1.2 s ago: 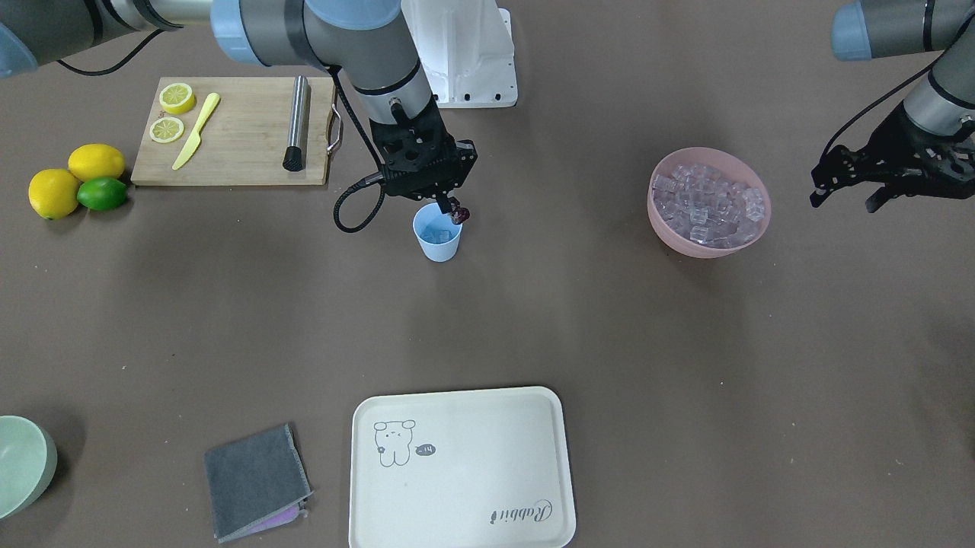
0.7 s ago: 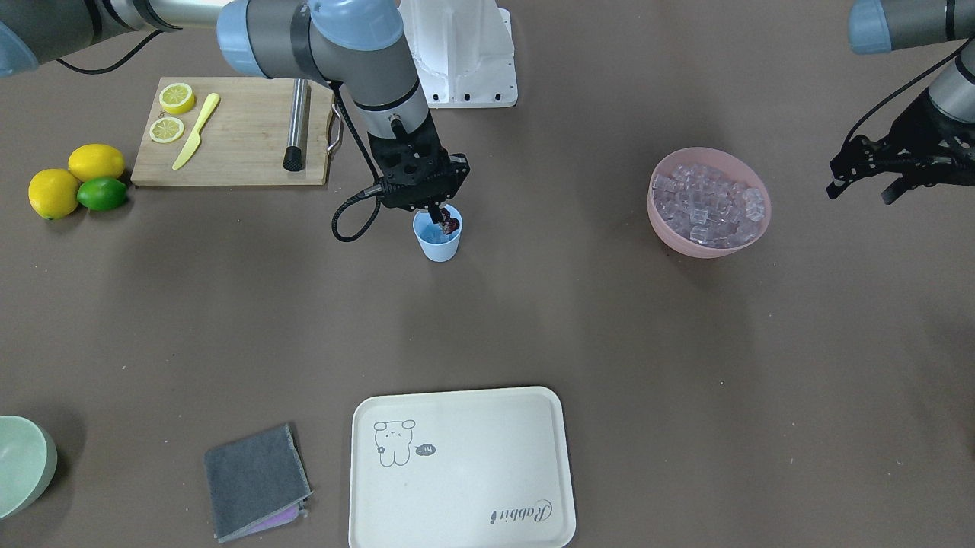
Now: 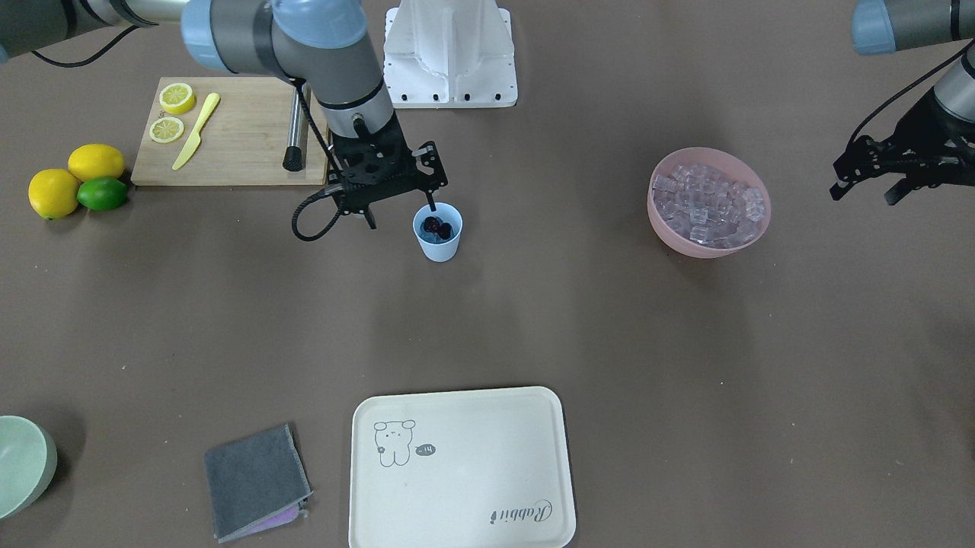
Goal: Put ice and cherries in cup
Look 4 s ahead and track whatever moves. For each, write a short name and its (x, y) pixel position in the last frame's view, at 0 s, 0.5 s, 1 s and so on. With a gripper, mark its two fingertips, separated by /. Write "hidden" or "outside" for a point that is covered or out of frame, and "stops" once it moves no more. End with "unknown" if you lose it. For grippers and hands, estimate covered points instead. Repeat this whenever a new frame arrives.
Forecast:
robot's left gripper: (887, 201)/(835, 196) (945, 199)/(888, 191) outside/(949, 163) outside/(970, 162) outside outside outside outside outside/(969, 157)
robot's right gripper: (430, 212)/(379, 228) (271, 223)/(203, 245) (58, 232)/outside outside outside outside outside outside outside

